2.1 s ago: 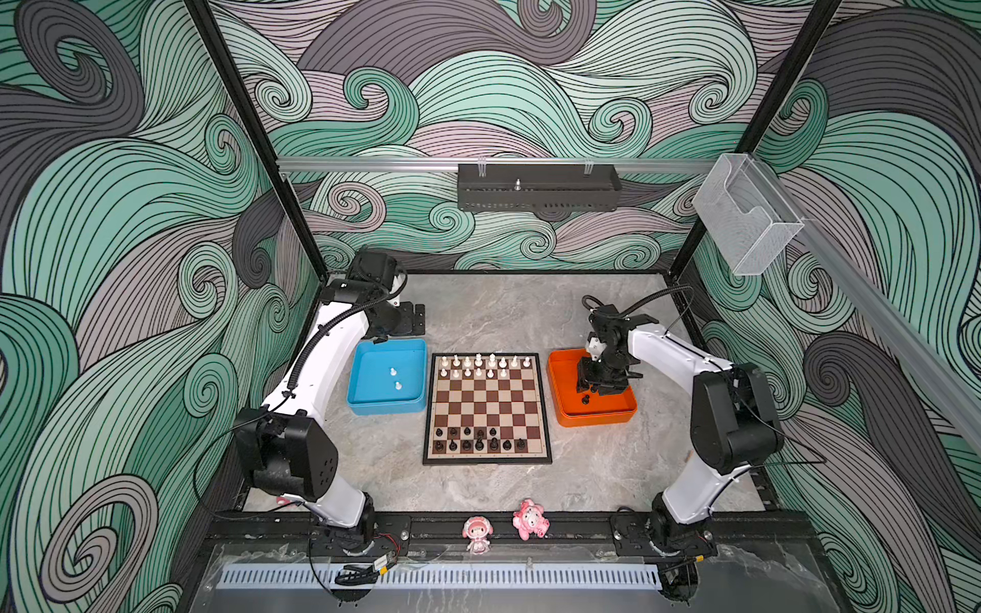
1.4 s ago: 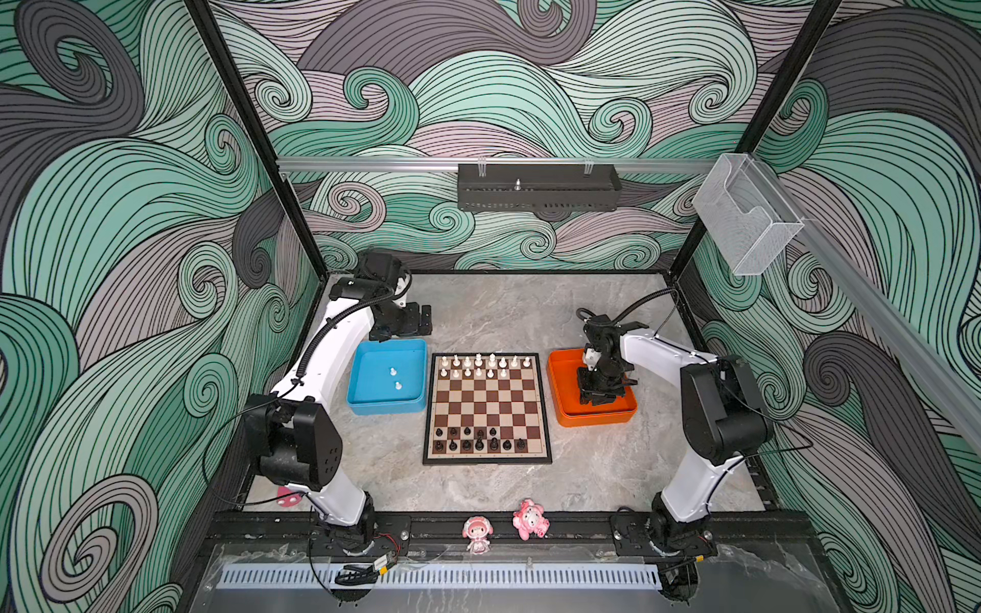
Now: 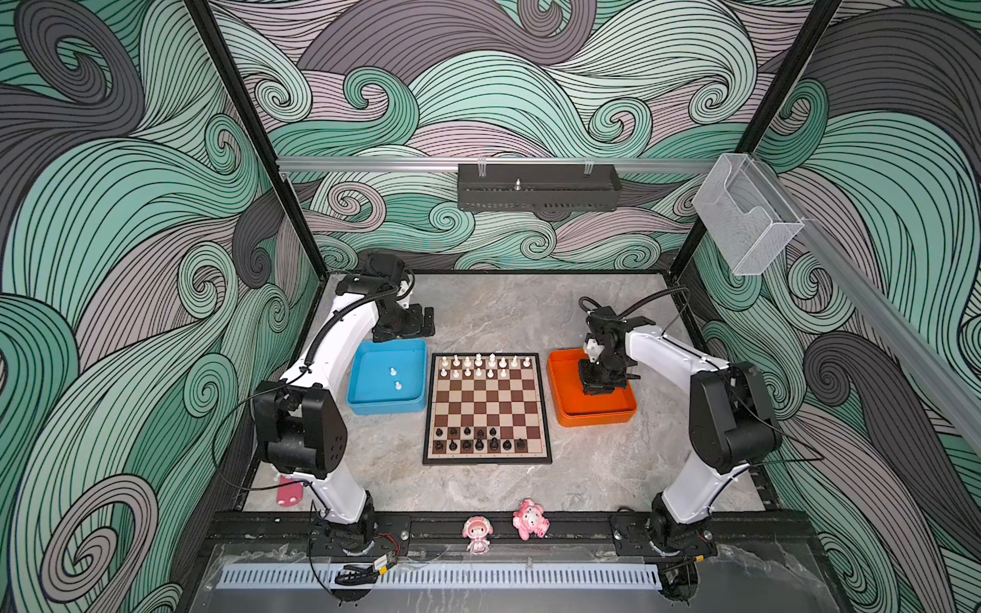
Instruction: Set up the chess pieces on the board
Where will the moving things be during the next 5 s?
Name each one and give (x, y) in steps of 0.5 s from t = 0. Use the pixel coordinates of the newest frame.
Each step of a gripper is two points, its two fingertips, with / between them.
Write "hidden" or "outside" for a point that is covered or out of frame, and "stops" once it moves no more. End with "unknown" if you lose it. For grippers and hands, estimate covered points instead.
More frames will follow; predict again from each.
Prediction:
black chess rook: (586, 388) (567, 407) (549, 427) (537, 440) stops
robot's left gripper: (398, 335)/(433, 330) (399, 335)/(434, 330) (403, 335)/(437, 330) (402, 335)/(437, 330) (403, 336)/(437, 329) (404, 337)/(438, 330) (404, 336)/(438, 330) (403, 336)/(437, 329) (388, 340)/(422, 330) (372, 362)/(402, 351) (378, 366)/(398, 358)
robot's right gripper: (585, 392)/(590, 393) (574, 390)/(579, 390) (544, 432)/(549, 430) (534, 444)/(539, 442) (534, 446)/(539, 444) (534, 449)/(540, 447) (531, 449)/(542, 445) (527, 436)/(540, 431) (540, 383)/(577, 379) (550, 374)/(588, 374) (559, 373)/(596, 374)

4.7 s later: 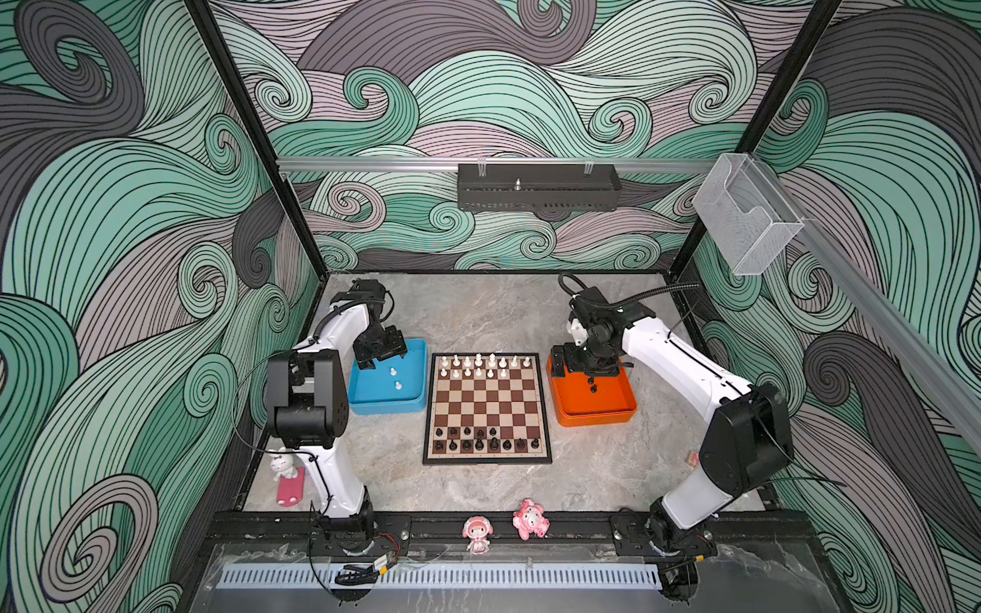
white chess pawn: (394, 371) (394, 371) (394, 371) (394, 371) (394, 371) hidden hidden hidden (515, 368) stops
robot's left gripper: (375, 364)/(400, 354) (380, 368)/(398, 361) (385, 369)/(396, 365) (389, 370)/(395, 368) (391, 369)/(393, 369) (405, 342)/(407, 342) (493, 329)/(495, 329) (515, 351)/(518, 352) (515, 362)/(518, 363) stops
robot's right gripper: (553, 374)/(591, 374) (560, 373)/(597, 375) (560, 376)/(597, 378) (560, 377)/(597, 379) (560, 378)/(596, 380) (559, 378)/(595, 380) (565, 376)/(601, 380) (570, 378)/(607, 384) stops

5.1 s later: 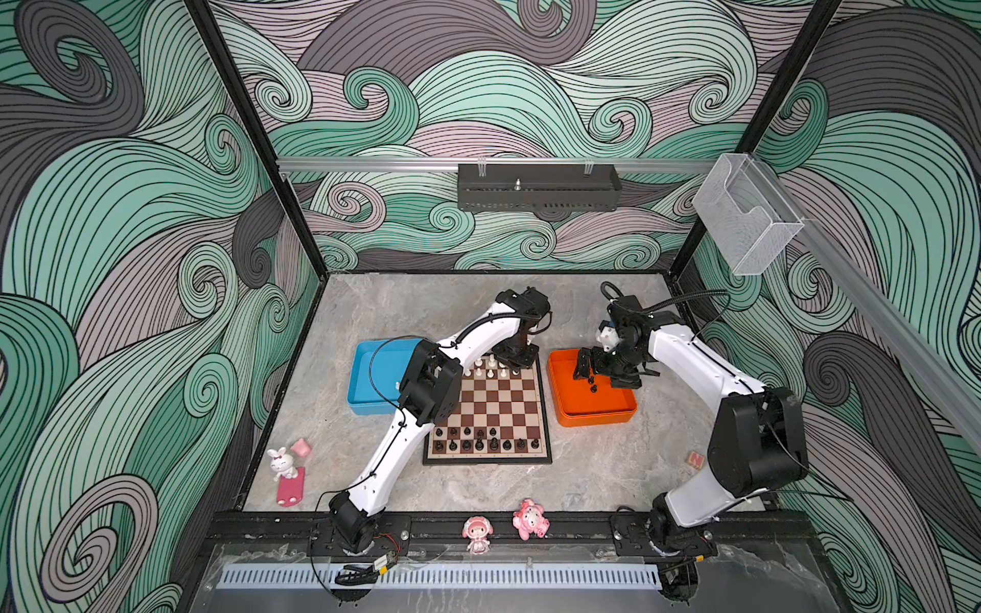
robot's left gripper: (515, 367)/(518, 369) (515, 367)/(518, 369) (515, 367)/(520, 370) (515, 364)/(523, 367) (514, 359)/(522, 363) (501, 335)/(517, 341) (423, 323)/(455, 327) (366, 340)/(397, 328) stops

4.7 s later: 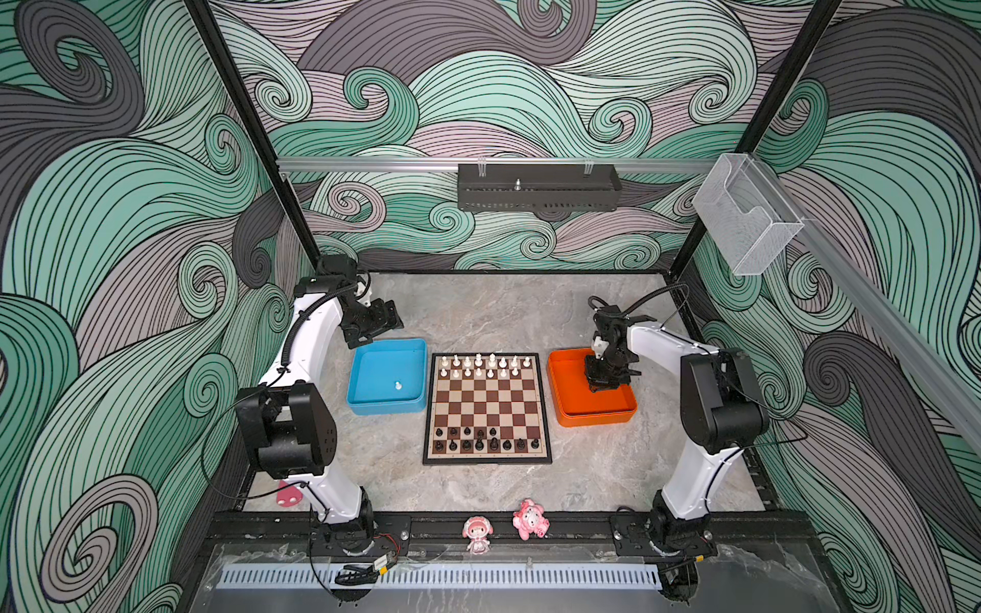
black chess pawn: (593, 388) (593, 386) (583, 389) (553, 402) (546, 412) (538, 422) (533, 429) stops
robot's right gripper: (591, 388)/(597, 389) (591, 388)/(596, 388) (592, 382)/(596, 382) (551, 403)/(555, 403) (535, 420)/(539, 419) (530, 425)/(535, 424) (532, 430)/(536, 429) (532, 432)/(536, 430) (530, 432)/(538, 430) (528, 429)/(538, 426) (529, 404)/(541, 401)

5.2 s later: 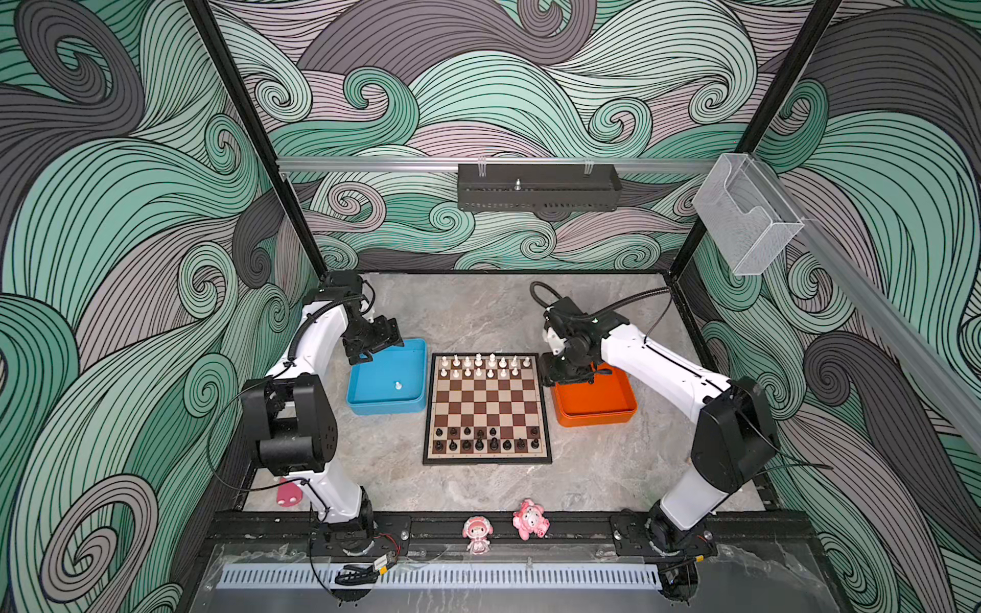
robot's left gripper: (373, 357)/(402, 343) (373, 381)/(402, 370) (384, 385)/(405, 379) (388, 385)/(401, 381) (393, 379)/(403, 377) (393, 382)/(402, 380) (395, 382)/(402, 381) (397, 382)/(400, 382) (408, 358)/(411, 357) (481, 334)/(484, 335) (529, 357)/(532, 359)
robot's right gripper: (541, 383)/(562, 381) (553, 369)/(590, 369) (560, 374)/(598, 375) (562, 376)/(600, 377) (563, 375)/(600, 376) (564, 378)/(601, 379) (565, 378)/(602, 380) (565, 378)/(602, 380) (565, 378)/(602, 380) (570, 376)/(607, 380) (576, 377)/(613, 382)

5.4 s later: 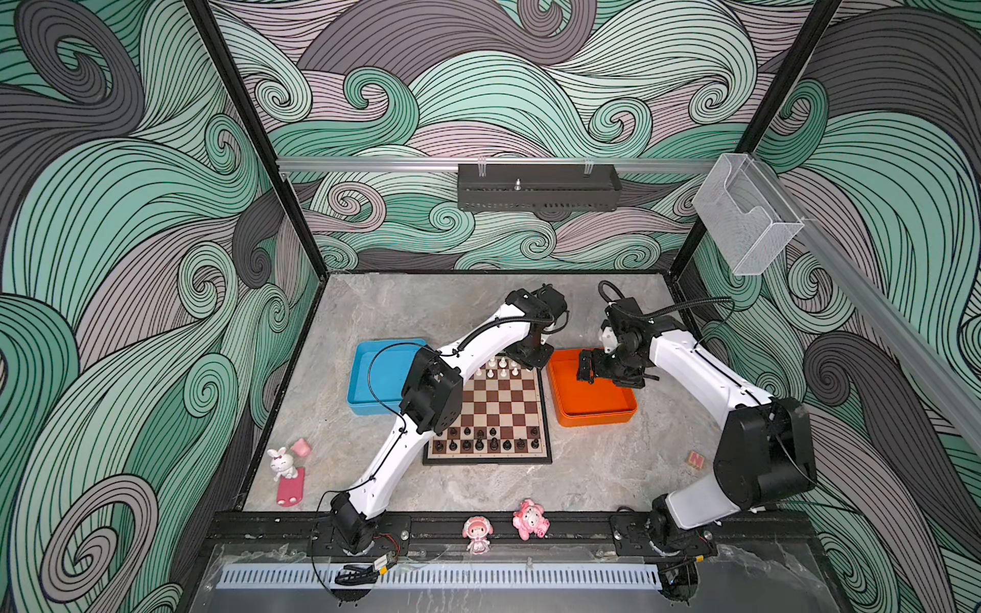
robot's left gripper: (529, 364)/(532, 366) (529, 366)/(532, 368) (528, 365)/(531, 367) (528, 367)/(531, 369) (528, 366)/(531, 369) (527, 366)/(532, 369) (525, 363)/(535, 369) (519, 341)/(538, 350) (506, 340)/(524, 347) (519, 357)/(534, 363) (525, 363)/(537, 368)

